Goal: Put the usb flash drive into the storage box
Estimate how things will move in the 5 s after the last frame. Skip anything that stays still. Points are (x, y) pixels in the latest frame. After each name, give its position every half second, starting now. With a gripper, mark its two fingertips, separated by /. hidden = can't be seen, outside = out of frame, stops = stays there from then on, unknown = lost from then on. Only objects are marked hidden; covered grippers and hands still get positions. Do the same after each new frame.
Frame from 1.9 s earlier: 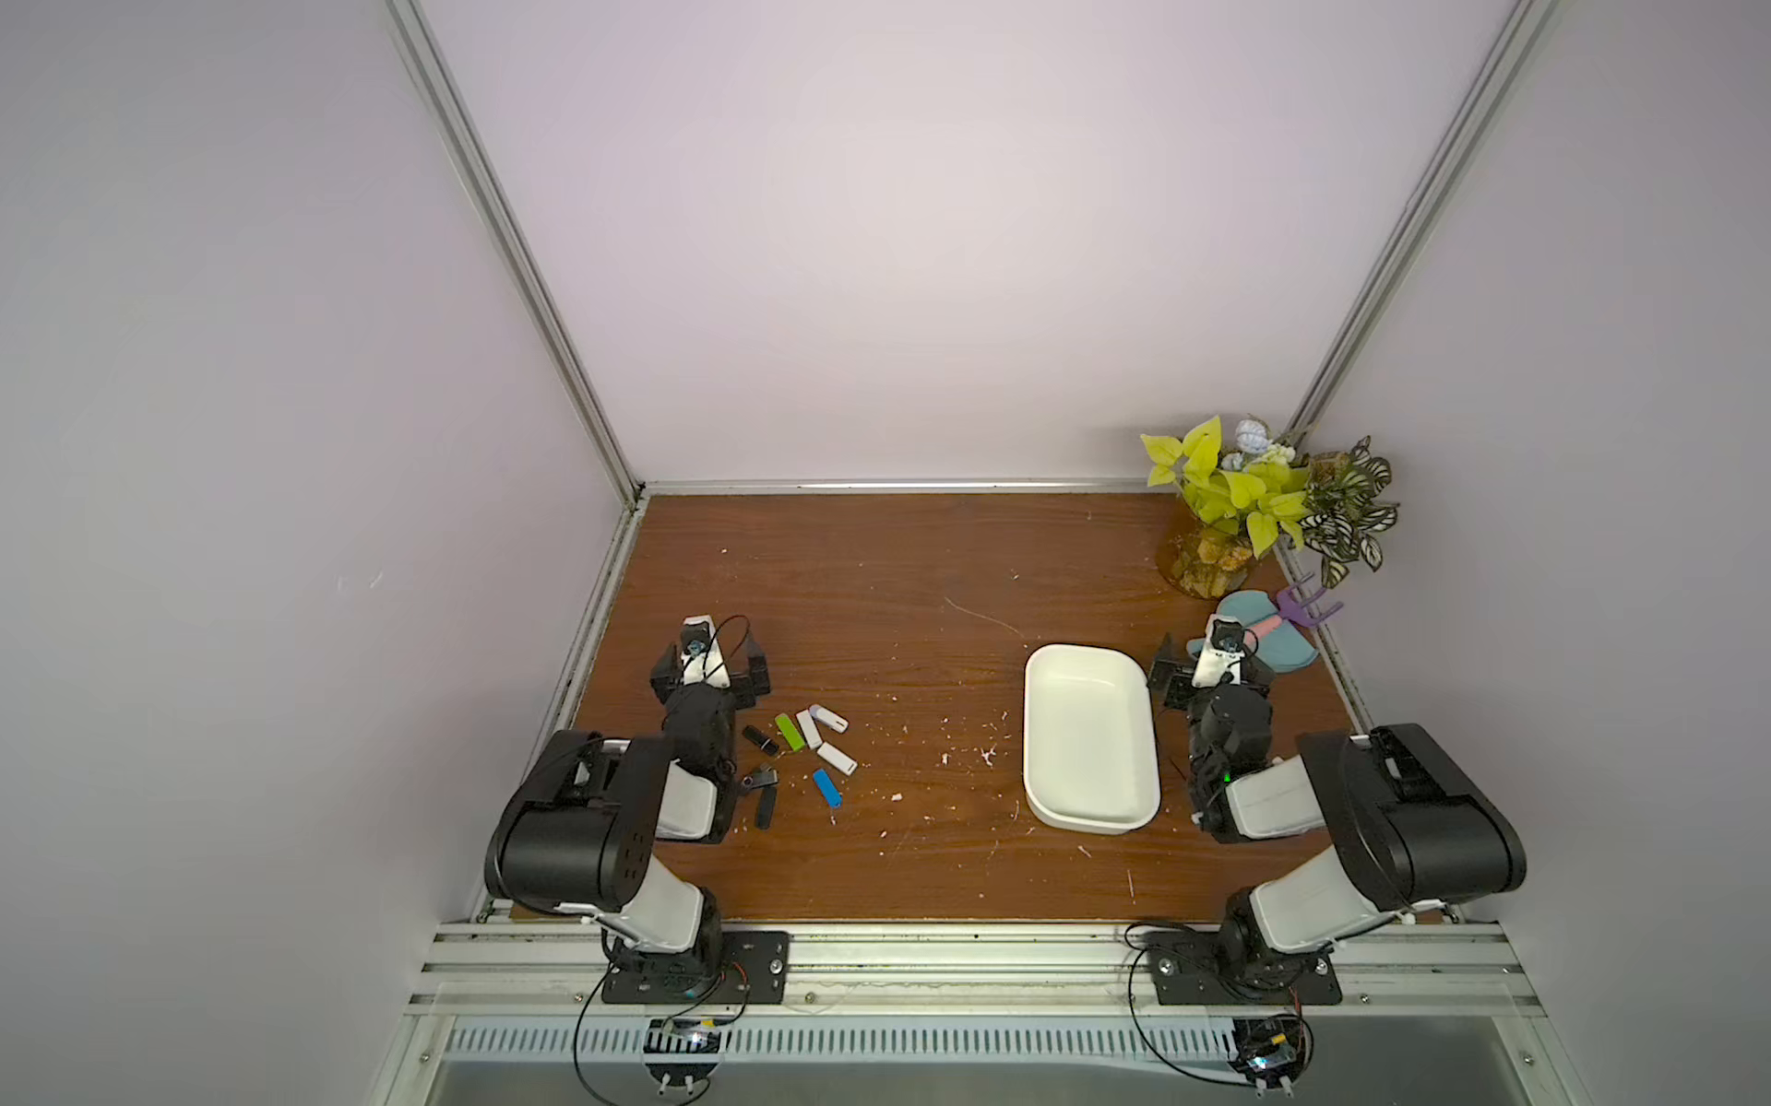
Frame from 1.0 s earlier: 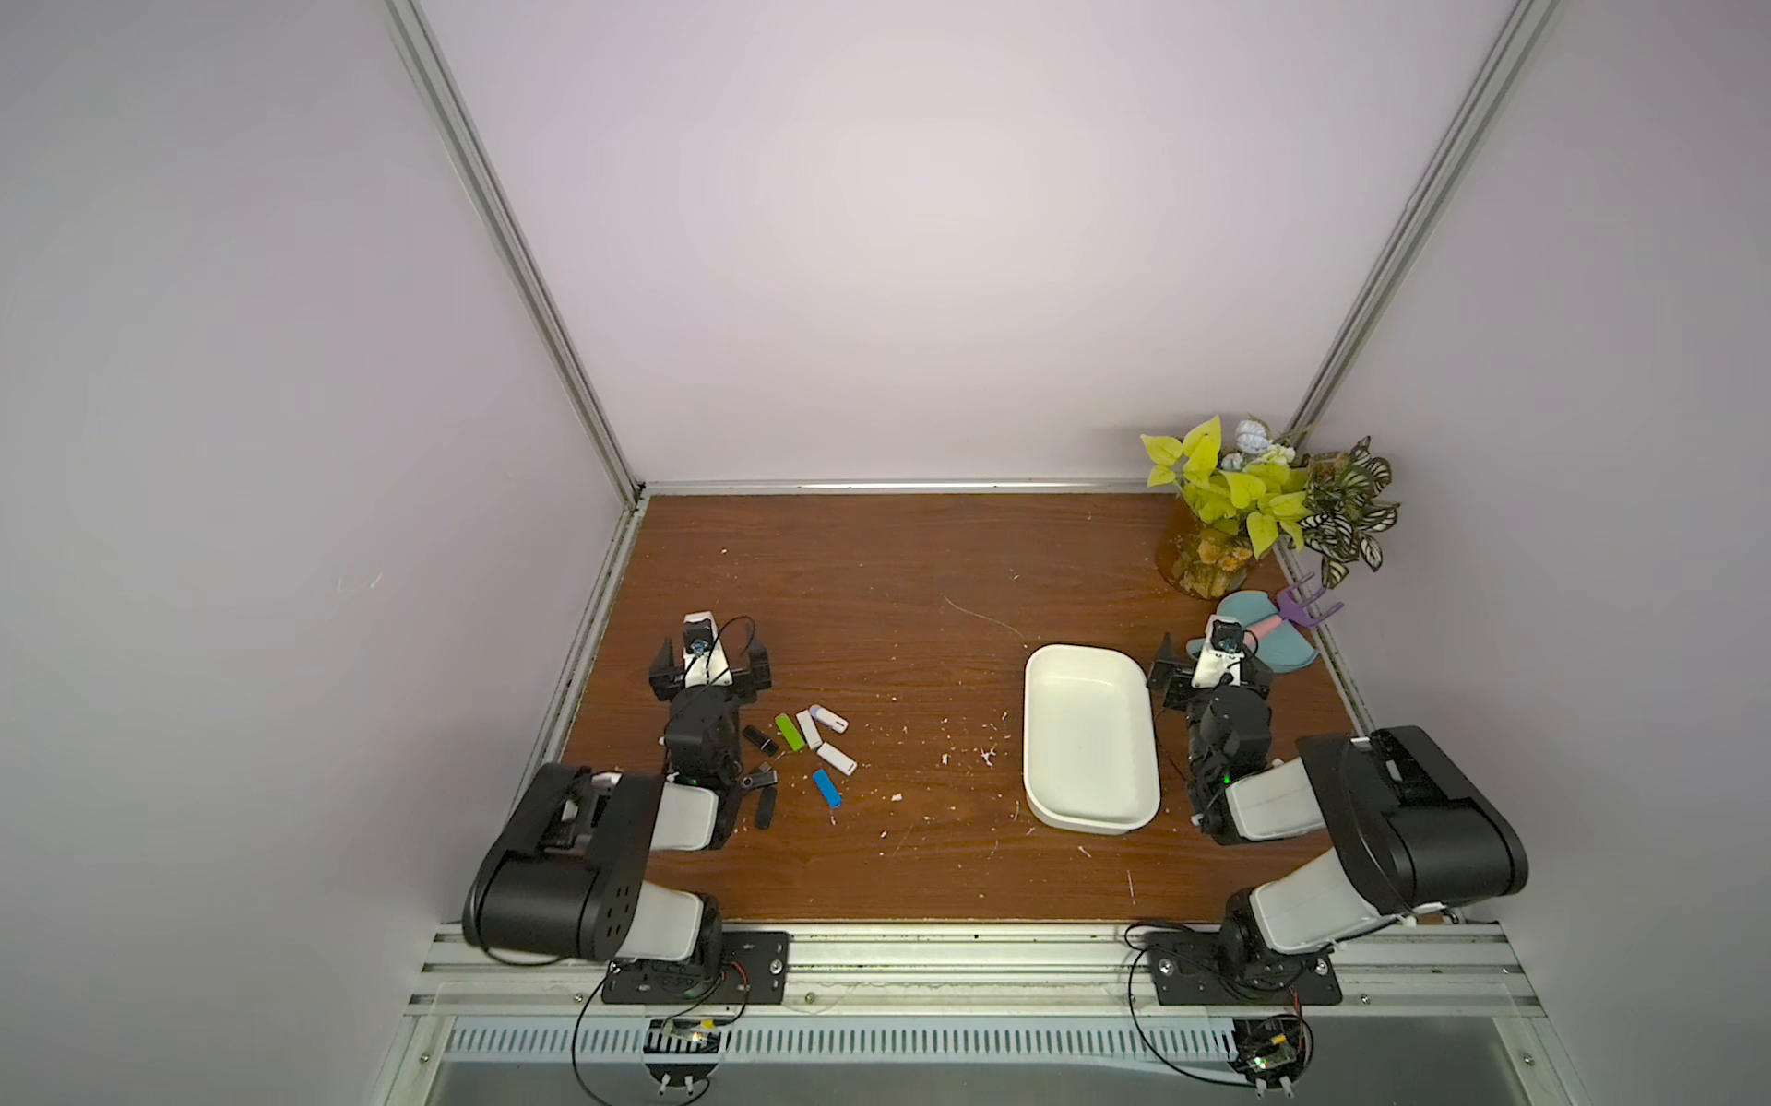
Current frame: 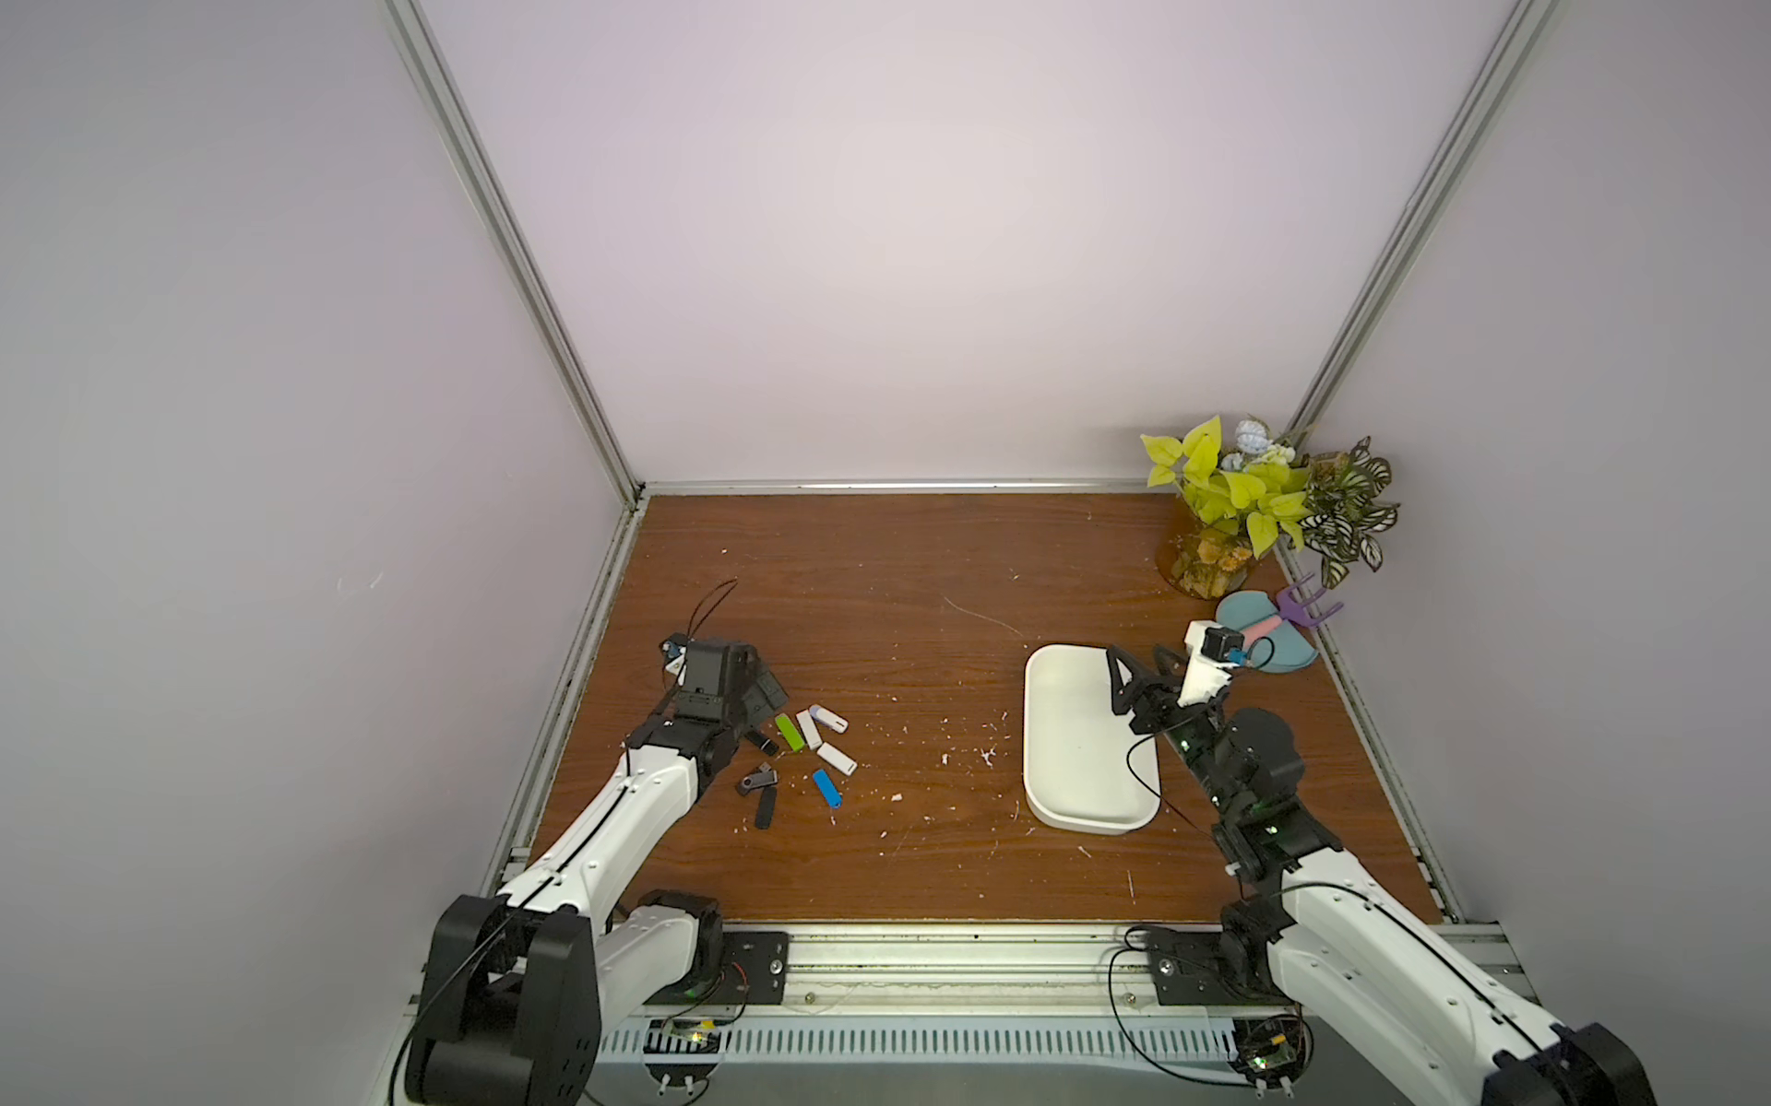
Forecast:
small black usb flash drive: (758, 738) (758, 738) hidden hidden hidden hidden hidden (1115, 713) (1113, 711) (1110, 711) hidden
robot's left gripper: (712, 722)/(765, 678) (730, 744)/(757, 717) (751, 746)/(775, 725) (752, 741)/(772, 725) (758, 725)/(764, 722) (784, 697)/(788, 694) (1013, 662)/(1018, 662) (1124, 688)/(1129, 689) (1123, 695)/(1128, 696) (1111, 689)/(1123, 689) (1106, 674)/(1129, 674)
robot's right gripper: (1111, 647)/(1152, 646) (1103, 649)/(1145, 646) (1104, 646)/(1145, 643) (1105, 646)/(1147, 642) (1106, 644)/(1148, 640) (1107, 644)/(1149, 640) (1140, 639)/(1191, 649) (1192, 647)/(1241, 674) stops

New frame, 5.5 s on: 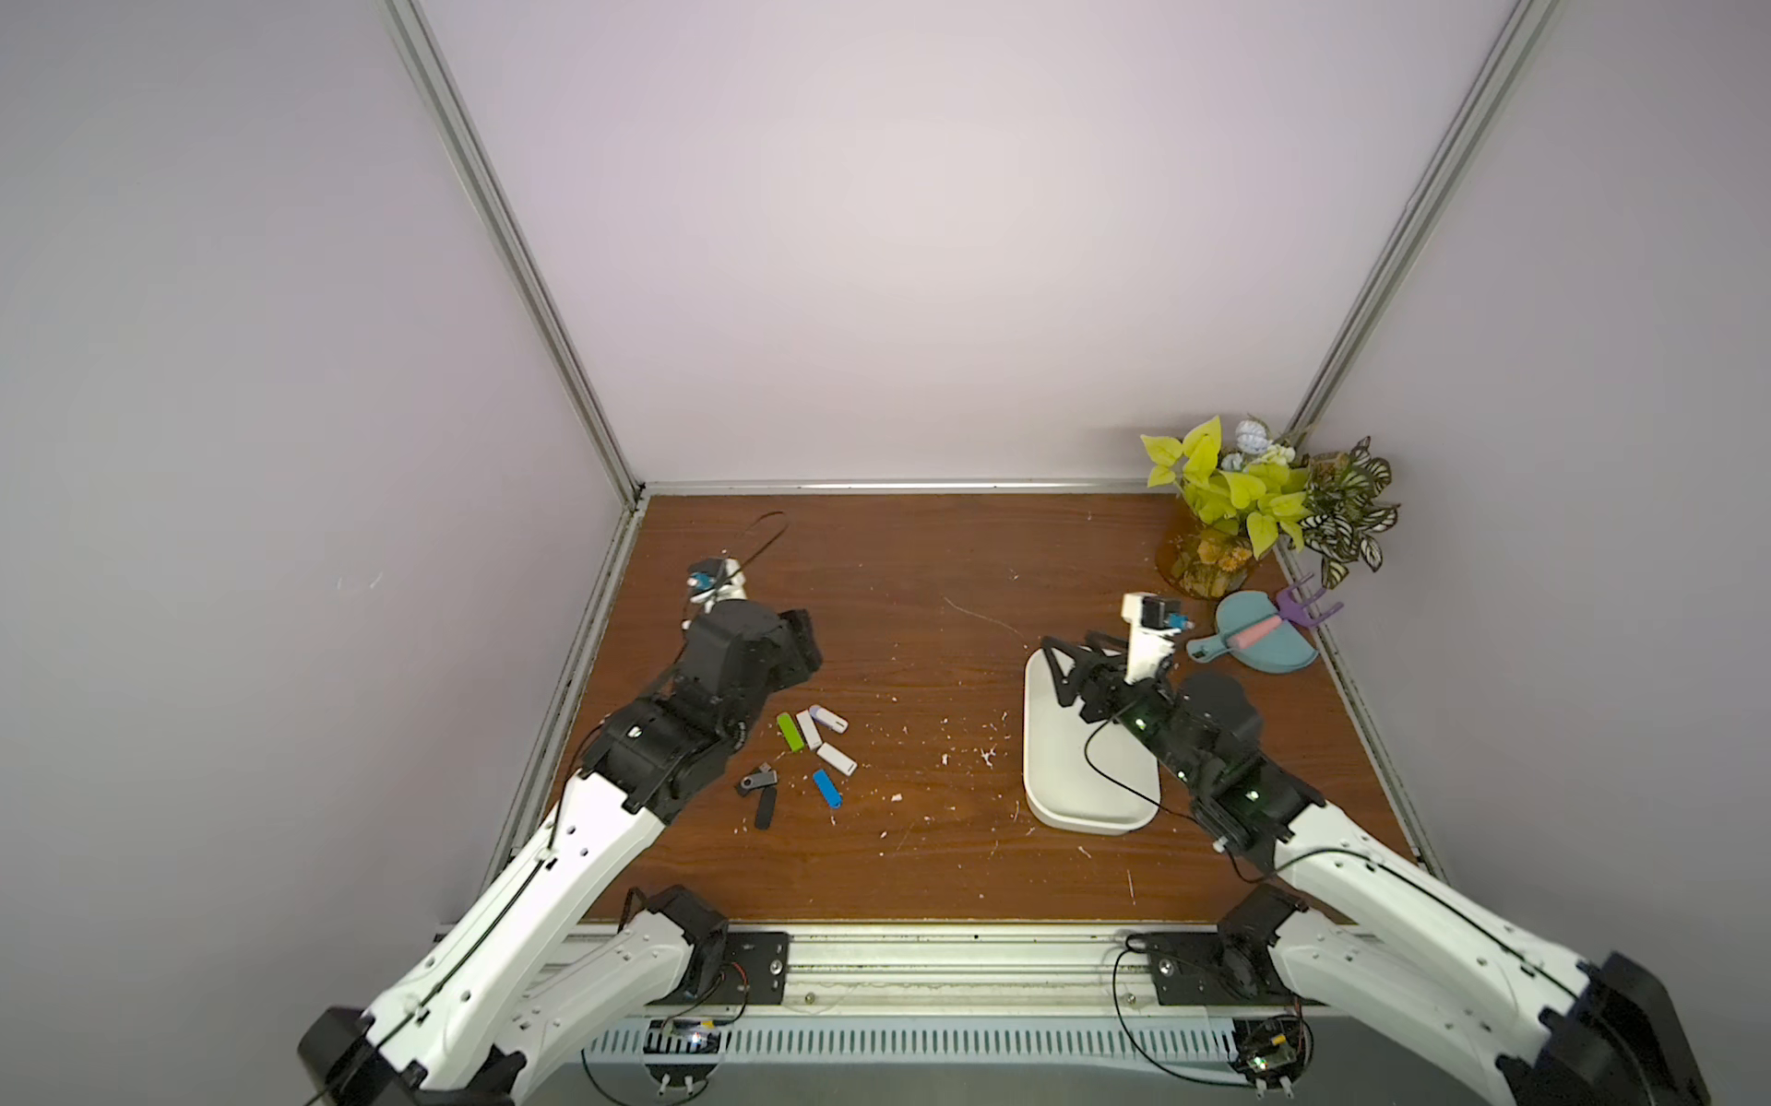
long black usb flash drive: (766, 807) (766, 807) (766, 807) hidden hidden hidden hidden hidden hidden (805, 796) (805, 796)
black and silver swivel usb flash drive: (756, 780) hidden (756, 780) (756, 780) hidden hidden hidden hidden hidden (761, 849) (758, 857)
robot's left gripper: (764, 635)/(813, 615) (765, 741)/(810, 723) (738, 717)/(781, 694) (640, 684)/(691, 658) stops
robot's right gripper: (1047, 639)/(1087, 633) (935, 677)/(981, 657) (913, 714)/(957, 692) (765, 821)/(813, 794) (736, 819)/(781, 795) (769, 815)/(796, 799) (775, 810)/(797, 796) (768, 805)/(786, 792) (779, 804)/(790, 795) (826, 774)/(833, 768) (803, 822)/(821, 794)

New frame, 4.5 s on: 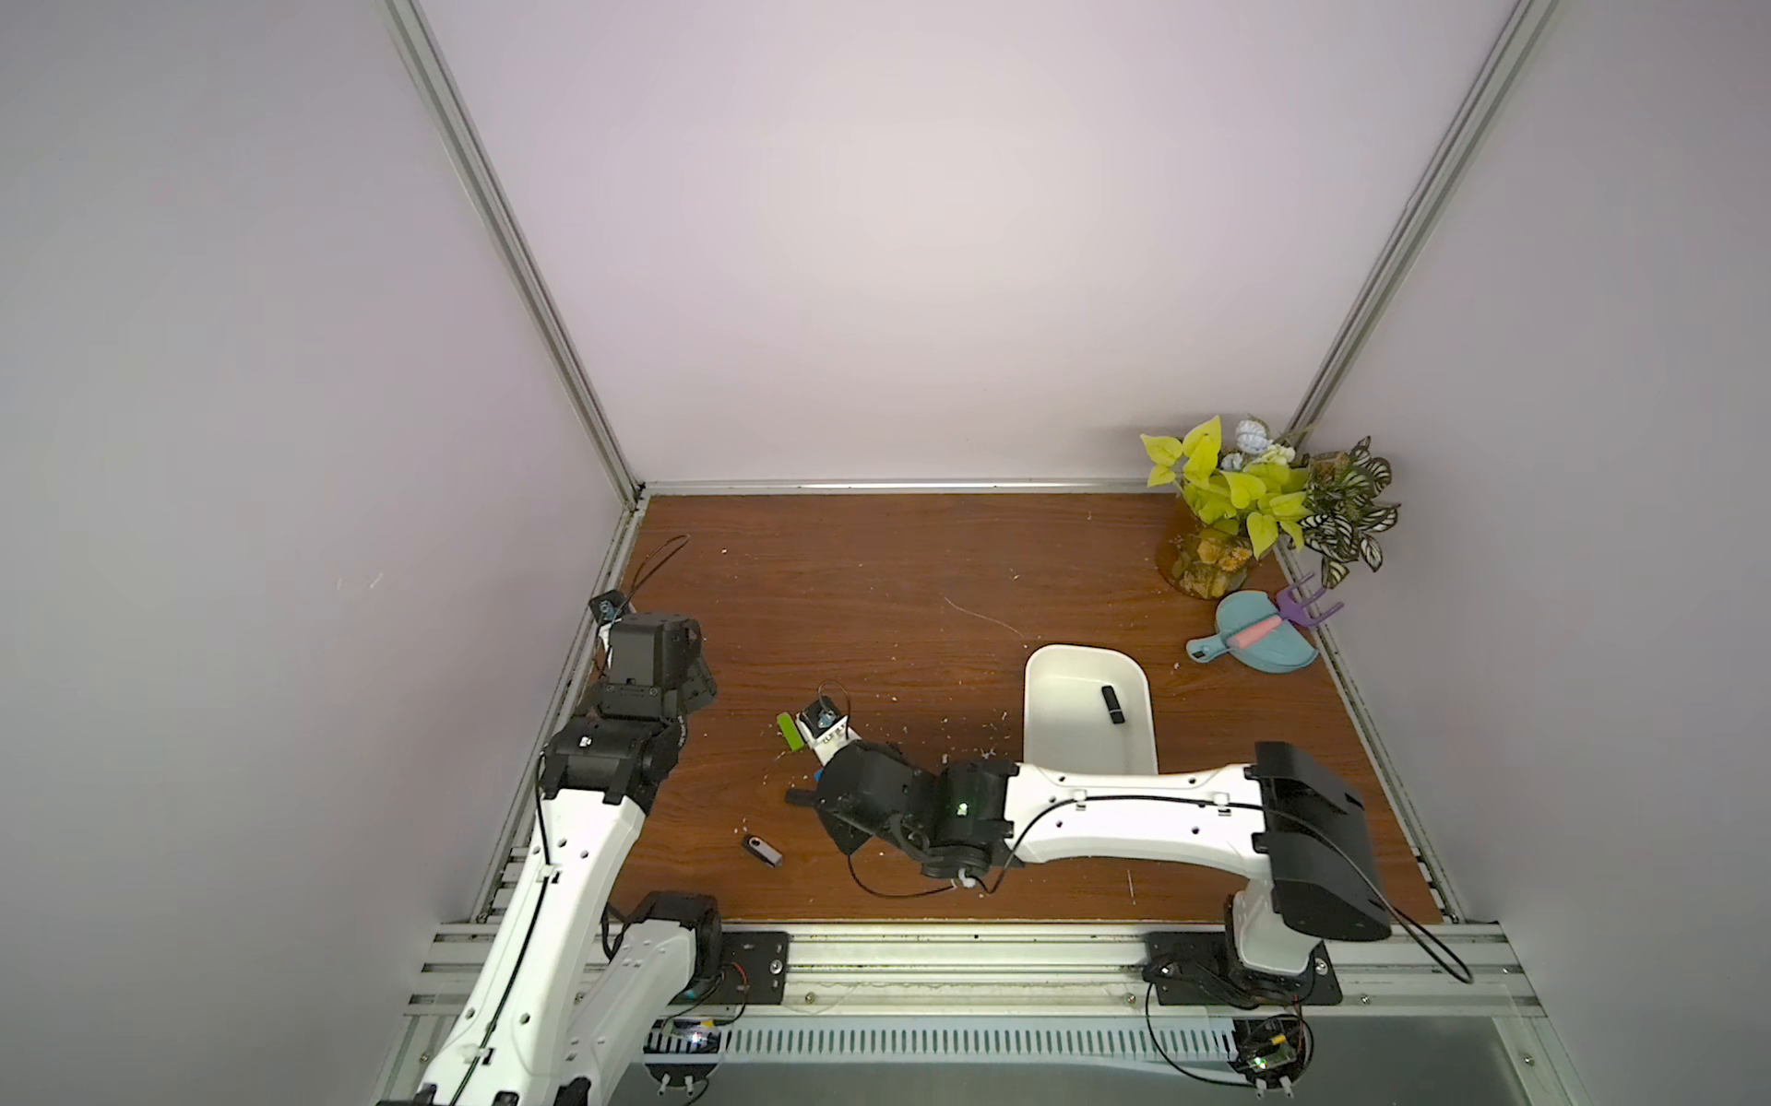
robot's left gripper: (629, 685)/(682, 657) (630, 687)/(684, 658) (630, 688)/(684, 659) (630, 688)/(684, 659) (630, 687)/(684, 658) (629, 688)/(684, 658) (629, 688)/(684, 658) (650, 682)/(707, 656) (664, 680)/(722, 656) stops
robot's right gripper: (826, 774)/(833, 768) (803, 822)/(821, 794) (773, 827)/(786, 788) (795, 794)/(808, 761) (798, 811)/(808, 783) (800, 815)/(803, 803) (809, 784)/(812, 778) (1053, 698)/(1059, 696) (1101, 746)/(1107, 745) (1120, 758)/(1126, 758) (1117, 757)/(1134, 755)

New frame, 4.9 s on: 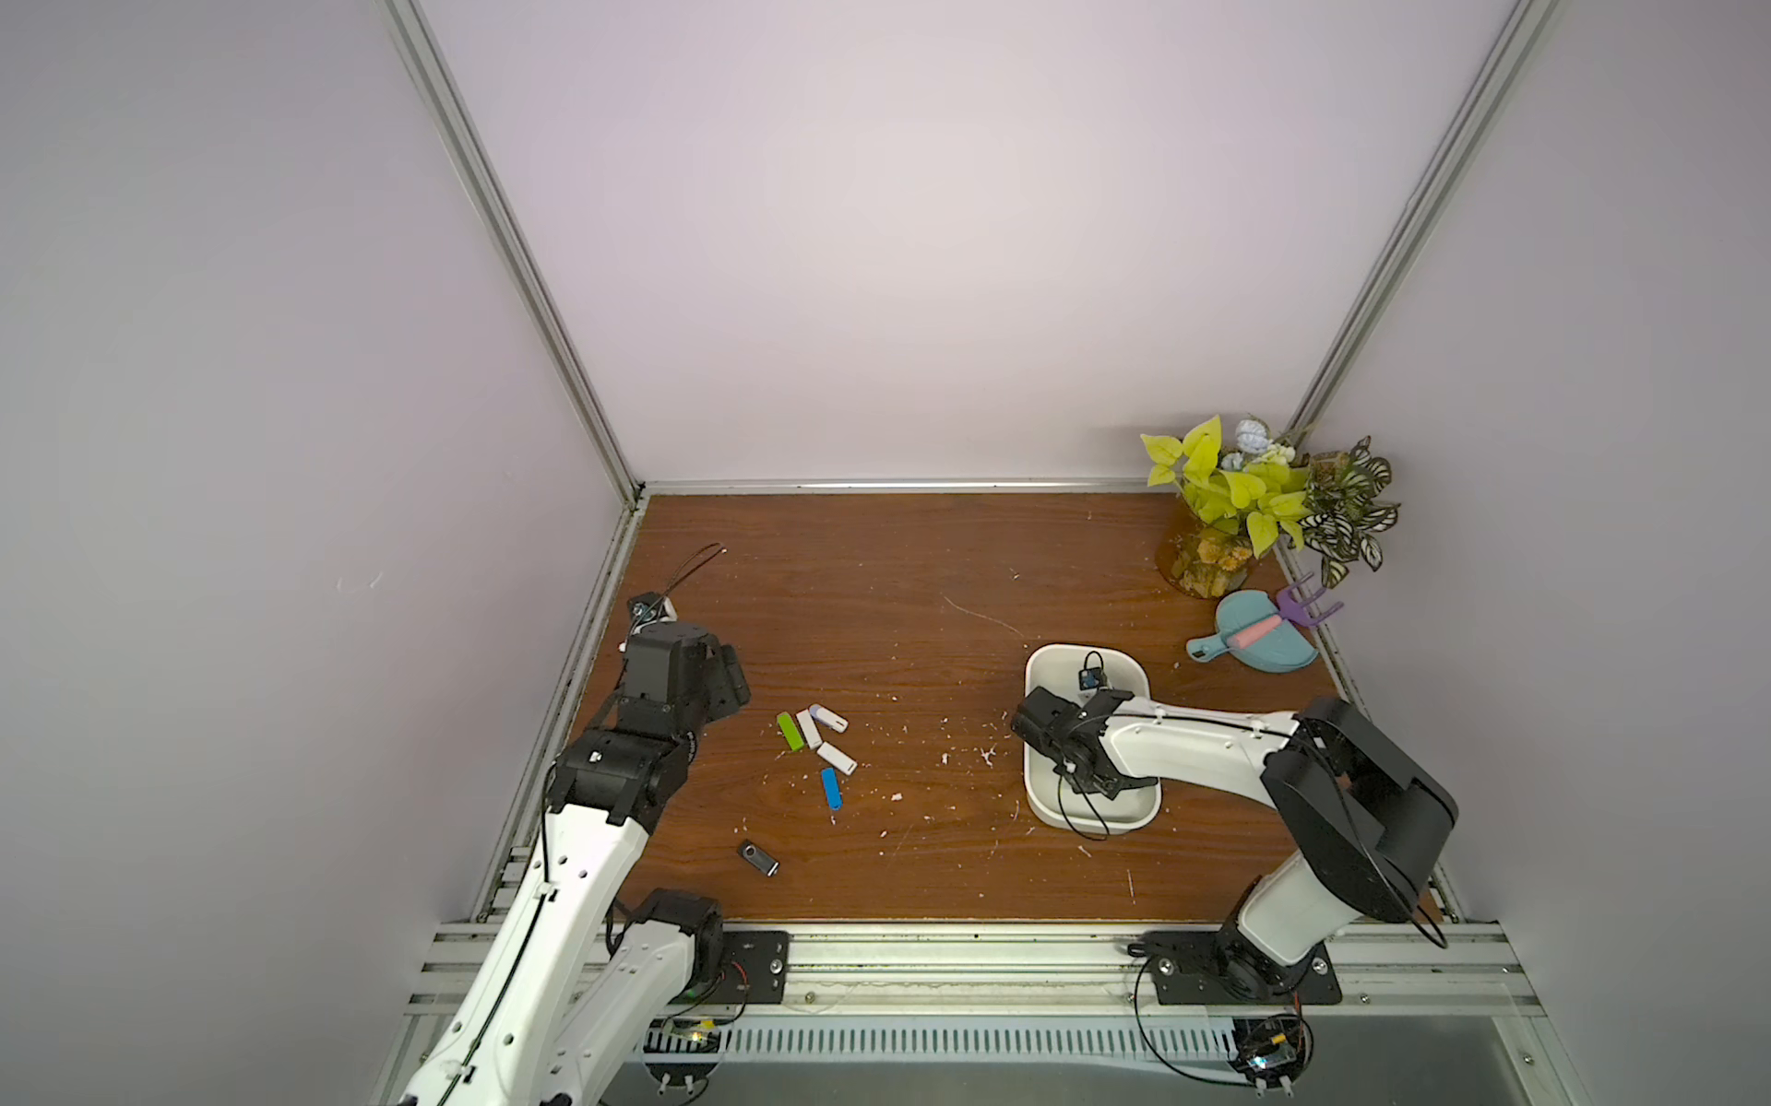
robot's left gripper: (669, 680)/(728, 656) (669, 680)/(729, 656) (722, 689)/(770, 671) (755, 789)/(806, 760) (742, 824)/(790, 791) (731, 862)/(778, 829) (743, 868)/(774, 846) (757, 859)/(775, 846) (778, 822)/(784, 818) (976, 681)/(983, 680) (1071, 670)/(1077, 670)
robot's right gripper: (1120, 759)/(1133, 757) (1089, 724)/(1114, 722) (1074, 663)/(1118, 657) (1040, 683)/(1079, 673) (1043, 691)/(1080, 682) (1047, 690)/(1084, 681) (1054, 683)/(1092, 675) (1056, 682)/(1094, 675) (1056, 683)/(1094, 676) (1122, 661)/(1162, 666) (1239, 670)/(1275, 695)

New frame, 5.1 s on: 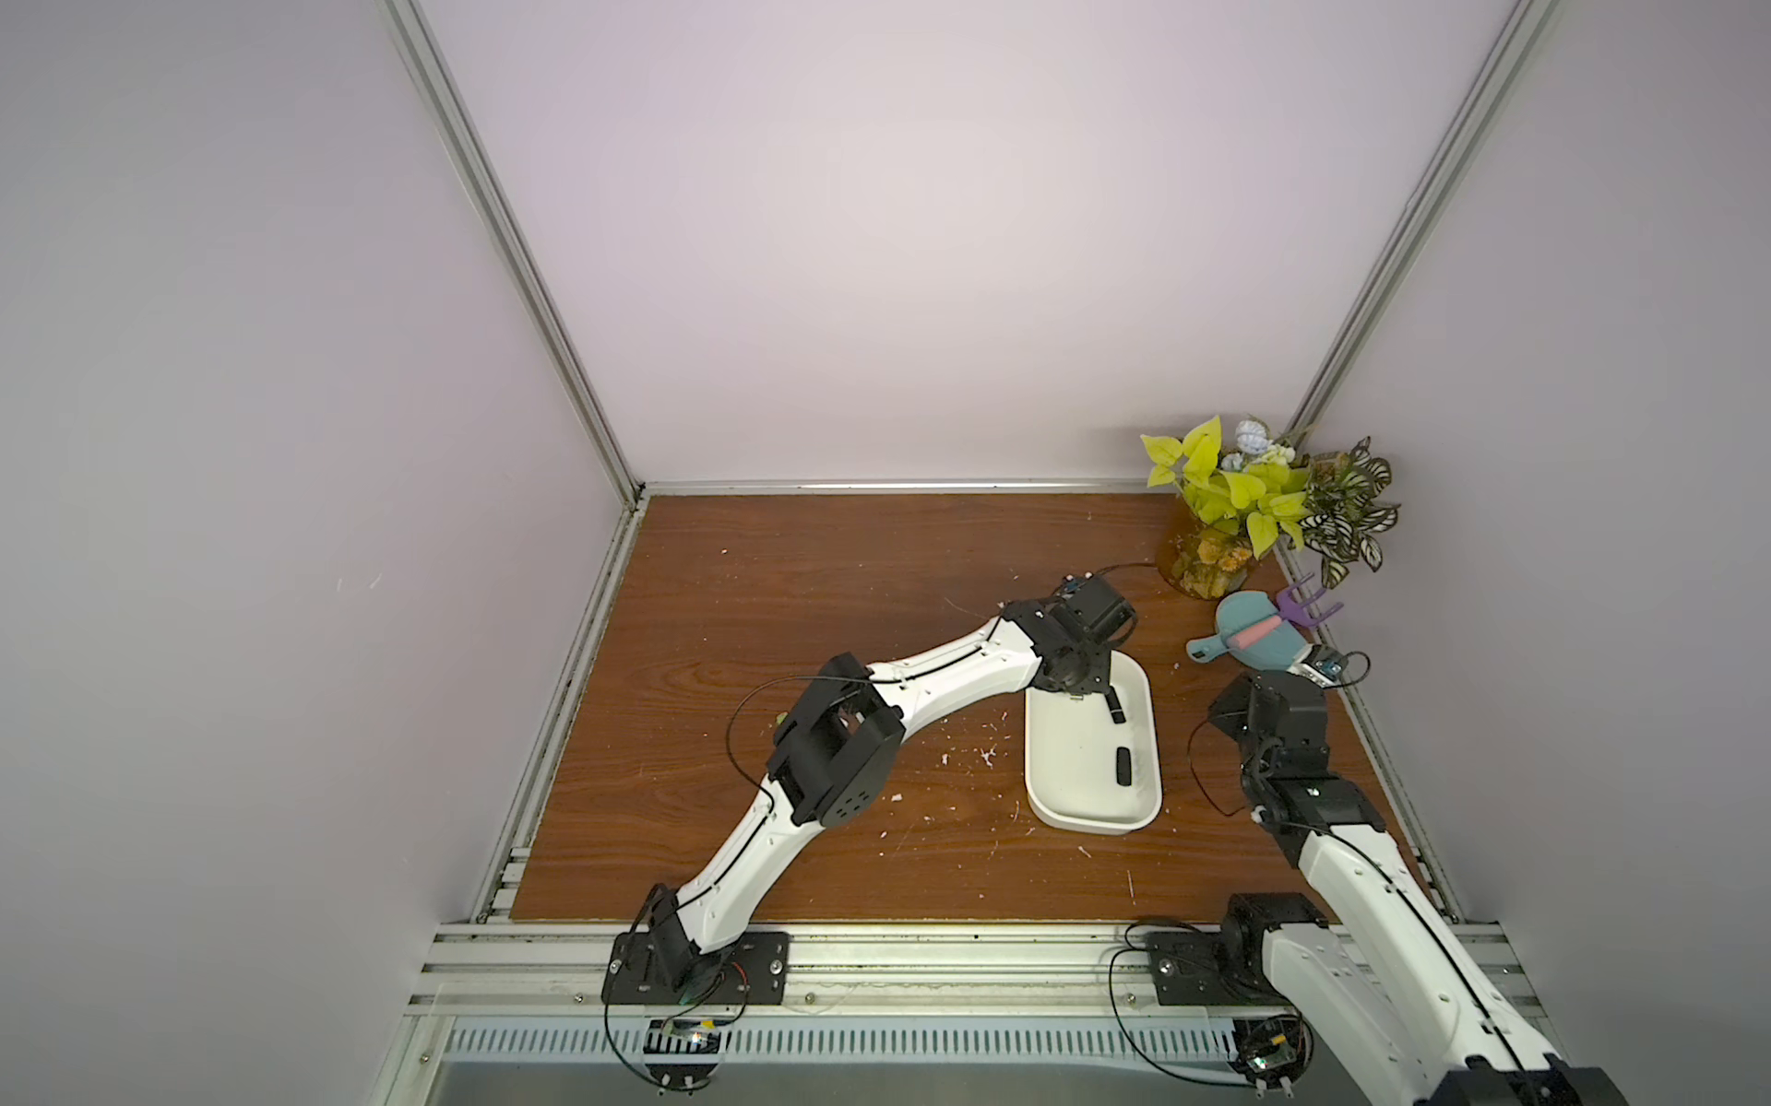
robot's left gripper: (1082, 675)/(1088, 675) (1099, 688)/(1105, 688) (1111, 690)/(1116, 690) (1096, 691)/(1102, 691) (1090, 692)/(1104, 692) (1086, 689)/(1113, 691) (852, 596)/(905, 585) (692, 683)/(745, 661) stops
robot's right gripper: (1237, 675)/(1271, 699) (1221, 666)/(1253, 688) (1211, 663)/(1243, 684) (1206, 665)/(1238, 686) (1204, 664)/(1235, 685) (1201, 663)/(1235, 685) (1084, 616)/(1116, 621) (893, 722)/(898, 720) (828, 724)/(828, 724) (830, 731)/(831, 731) (834, 679)/(837, 678)

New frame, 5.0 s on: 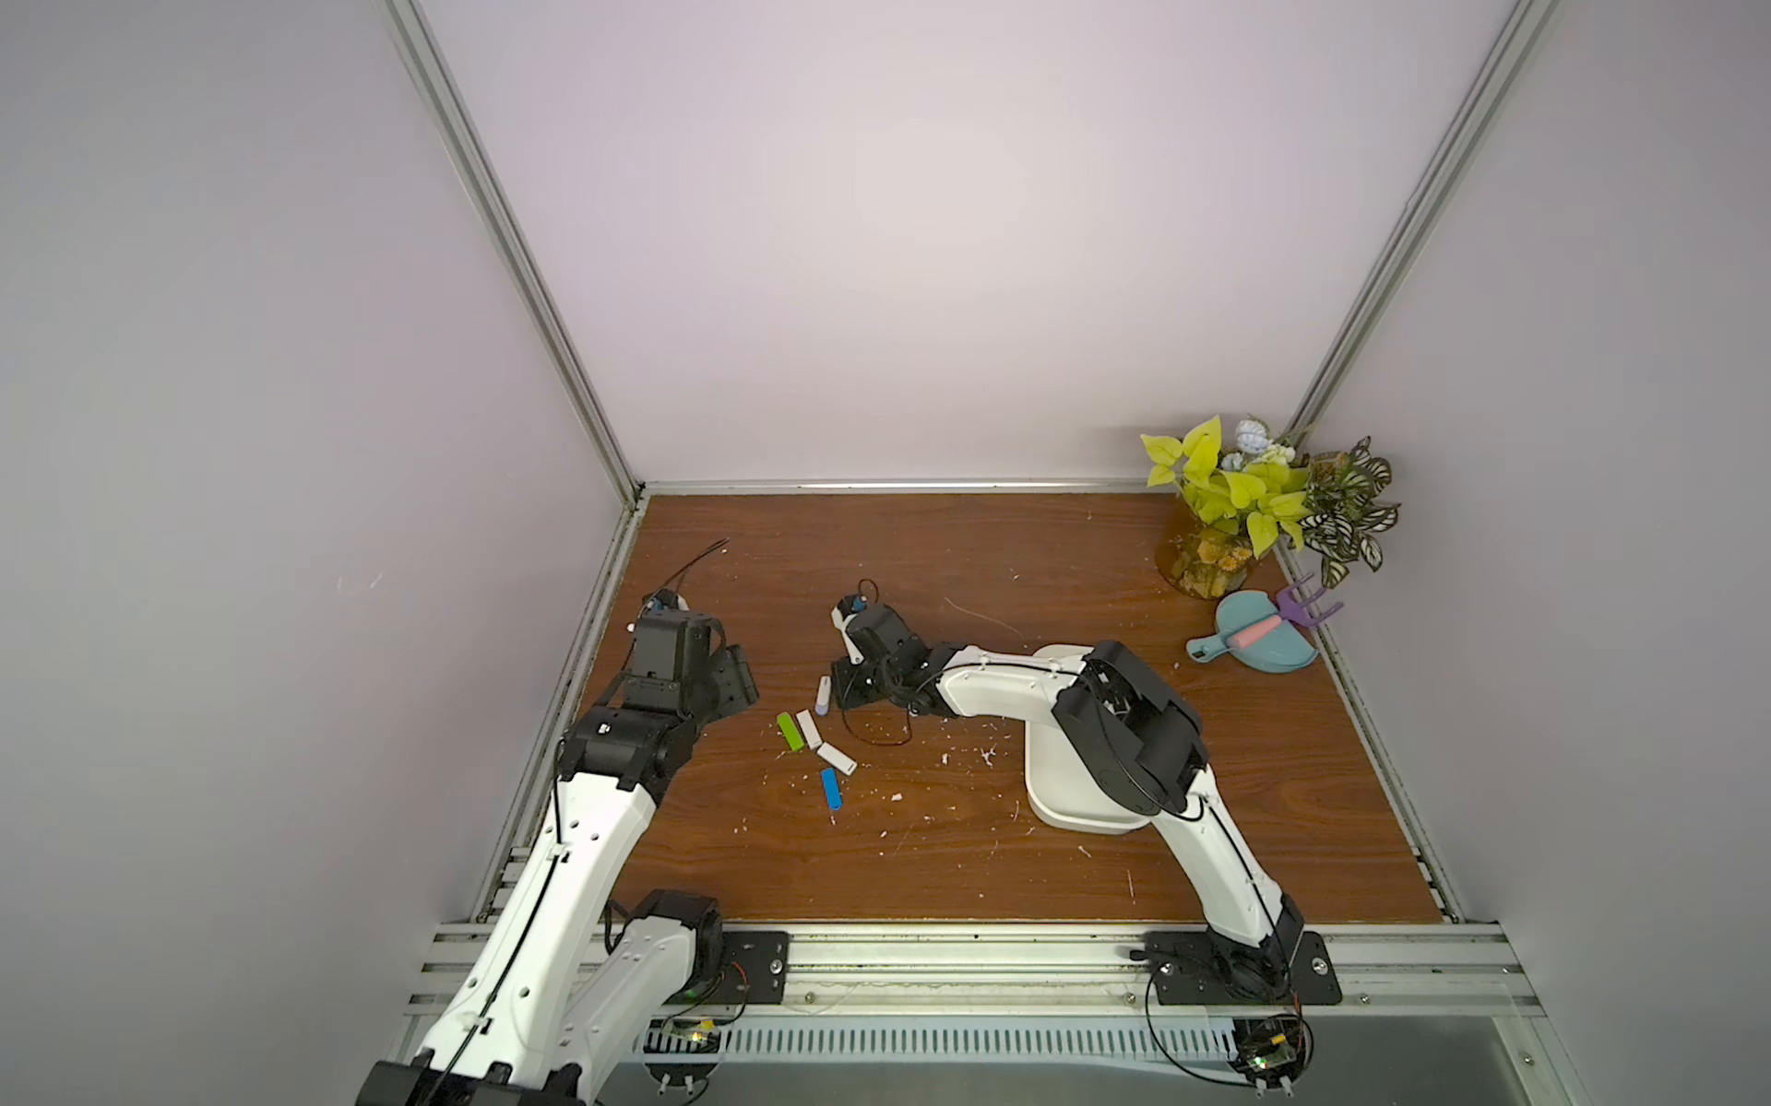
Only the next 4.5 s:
robot's right gripper: (834, 679)/(837, 678) (817, 675)/(843, 669) (794, 682)/(823, 674) (812, 696)/(835, 687) (812, 690)/(826, 685) (812, 673)/(823, 668) (1035, 627)/(1047, 626) (1096, 748)/(1109, 749) (1091, 742)/(1107, 745) (1081, 729)/(1112, 733)

